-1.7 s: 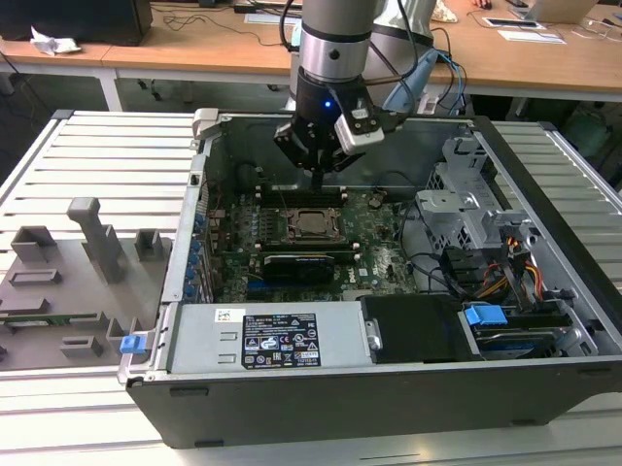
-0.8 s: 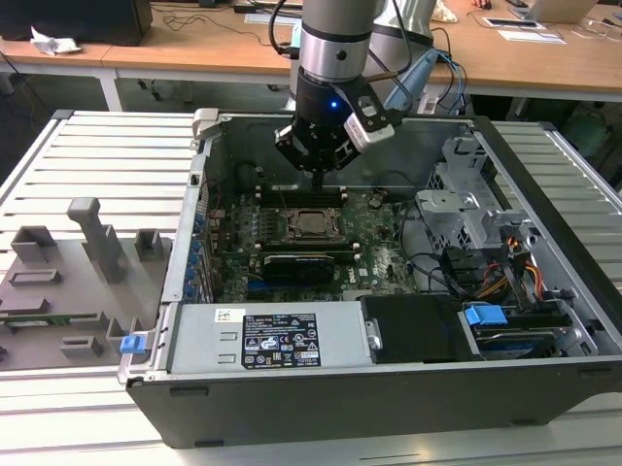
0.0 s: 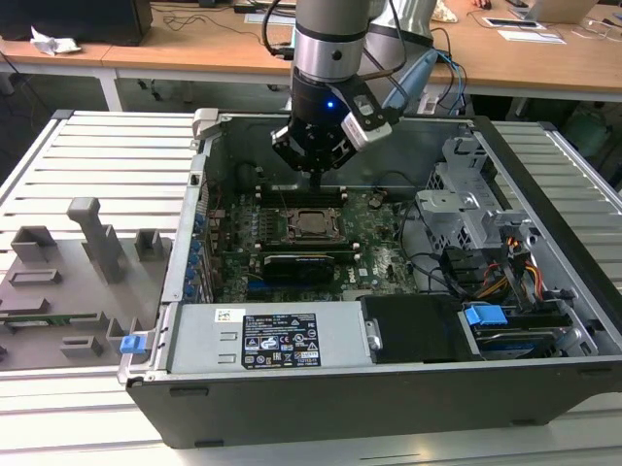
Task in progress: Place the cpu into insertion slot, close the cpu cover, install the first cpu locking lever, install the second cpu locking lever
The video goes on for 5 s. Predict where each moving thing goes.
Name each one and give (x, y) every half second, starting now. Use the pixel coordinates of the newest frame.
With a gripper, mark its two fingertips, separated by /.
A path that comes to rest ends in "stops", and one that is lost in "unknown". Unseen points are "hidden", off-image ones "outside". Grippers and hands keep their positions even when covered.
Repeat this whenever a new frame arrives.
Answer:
gripper: (313, 192)/(313, 193) (306, 192)/(306, 192) (306, 193)/(305, 193) (294, 194)/(294, 194) (287, 196)/(287, 196) (284, 196)/(284, 196) (280, 197)/(279, 197) (274, 198)/(273, 198) (270, 197)/(269, 197) (268, 191)/(267, 191) (267, 189)/(267, 189)

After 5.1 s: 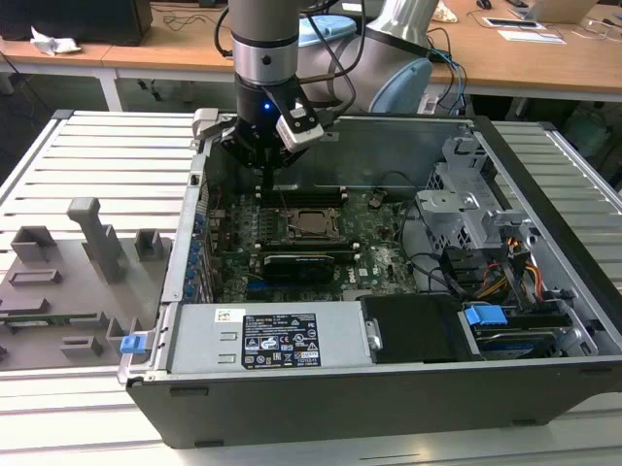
first metal cpu locking lever: (283, 199) (283, 199) (284, 199) (284, 198) (285, 198) (298, 199) (307, 200) stops
gripper: (267, 189)/(267, 189) (268, 188)/(267, 188) (269, 188)/(268, 188) (269, 188)/(269, 188) (274, 188)/(273, 188) (287, 188)/(287, 188) (301, 188)/(301, 188) (306, 186)/(306, 186) (309, 190)/(308, 190) (309, 194)/(309, 194) (310, 196)/(309, 196)

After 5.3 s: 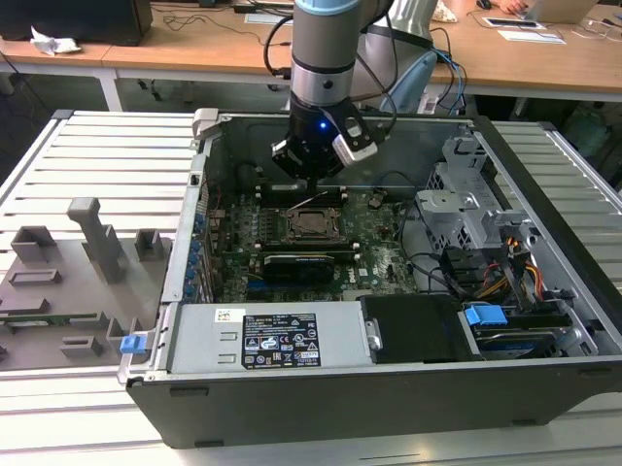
gripper: (310, 196)/(309, 196) (310, 197)/(309, 197) (311, 196)/(310, 196) (312, 196)/(312, 196) (316, 197)/(316, 197) (317, 197)/(316, 197) (318, 199)/(318, 199) (319, 201)/(319, 201) (319, 204)/(319, 204) stops

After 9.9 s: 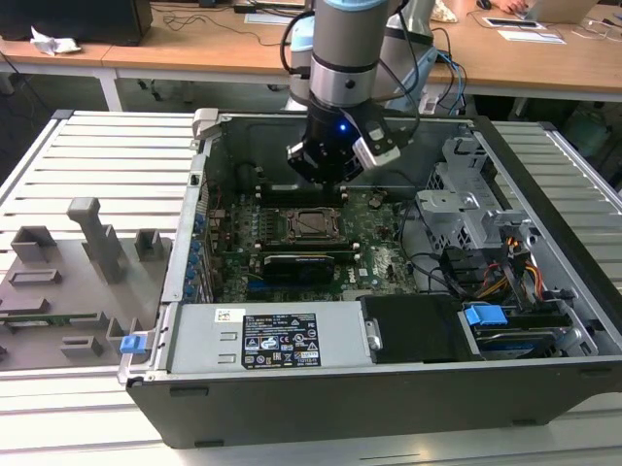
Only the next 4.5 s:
gripper: (325, 201)/(325, 201) (324, 207)/(324, 207) (326, 217)/(325, 217) (327, 226)/(326, 226) (317, 230)/(317, 230) (307, 233)/(307, 233) (303, 236)/(303, 236) (300, 238)/(300, 238) (297, 239)/(297, 239) (294, 242)/(294, 242)

